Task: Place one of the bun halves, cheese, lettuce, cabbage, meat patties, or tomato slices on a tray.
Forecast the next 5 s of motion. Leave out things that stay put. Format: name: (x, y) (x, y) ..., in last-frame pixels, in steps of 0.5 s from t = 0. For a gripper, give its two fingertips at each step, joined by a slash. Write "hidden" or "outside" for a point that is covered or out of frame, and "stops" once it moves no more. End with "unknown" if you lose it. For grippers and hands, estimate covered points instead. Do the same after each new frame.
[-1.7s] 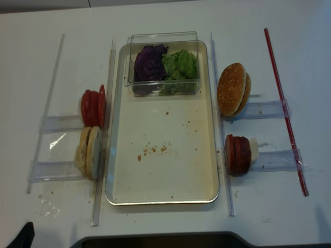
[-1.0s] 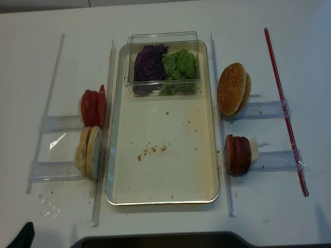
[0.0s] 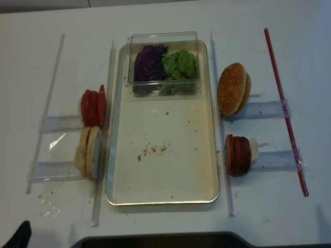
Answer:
robot's left gripper: outside/(3, 218) outside/(16, 214) outside/(32, 195) (4, 154)/(47, 168) (34, 149)/(76, 157) (49, 149)/(80, 151) (66, 150)/(91, 152) (78, 133)/(102, 135) (85, 131)/(107, 133) (81, 129)/(104, 130) (81, 128)/(104, 130)

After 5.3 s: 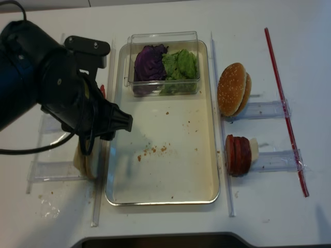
plain bun half: (94, 153) (94, 153) (94, 154) (94, 156) (93, 156) (93, 156) (93, 156) (92, 154) (92, 151) (94, 146) (95, 144)
robot's left gripper: (80, 125)/(102, 127) (78, 125)/(101, 126) (79, 142)/(102, 142) (79, 147)/(93, 147) (80, 146)/(86, 147) (80, 146)/(85, 147) (81, 147)/(84, 147) (79, 143)/(82, 143) (79, 141)/(81, 141) (79, 133)/(81, 133) (80, 132)/(82, 132)

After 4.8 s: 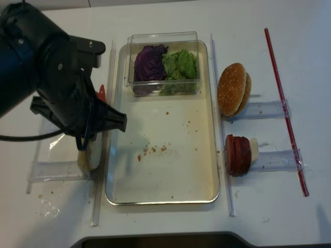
plain bun half: (94, 144) (96, 143) (105, 133) (122, 125) (142, 123) (162, 121) (172, 134) (169, 142) (164, 139) (169, 153) (166, 144)
plain bun half: (86, 148) (86, 147) (90, 142) (92, 139) stops
robot's left gripper: (79, 132)/(82, 132) (81, 132)/(83, 132) (84, 125)/(86, 125) (122, 106)/(124, 106) (150, 90)/(152, 89) (162, 107)/(163, 106) (173, 121)/(174, 120) (169, 128)/(170, 128) (162, 124)/(164, 124) (165, 141)/(166, 140) (160, 131)/(162, 130)

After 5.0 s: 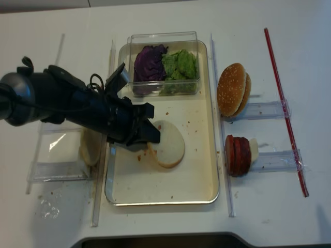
robot's left gripper: (160, 131)/(162, 130) (156, 132)/(165, 127) (153, 135)/(169, 125) (156, 129)/(172, 120) (154, 116)/(172, 108) (128, 94)/(148, 91) (83, 100)/(107, 102) (52, 101)/(77, 104) (23, 98)/(50, 97) (4, 109)/(34, 110) outside/(25, 164)

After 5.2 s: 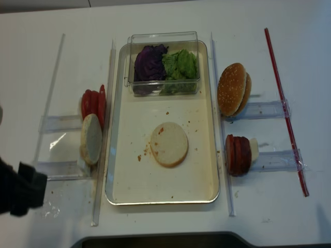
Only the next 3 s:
robot's left gripper: outside/(24, 185) outside/(21, 211) outside/(9, 215) outside stops

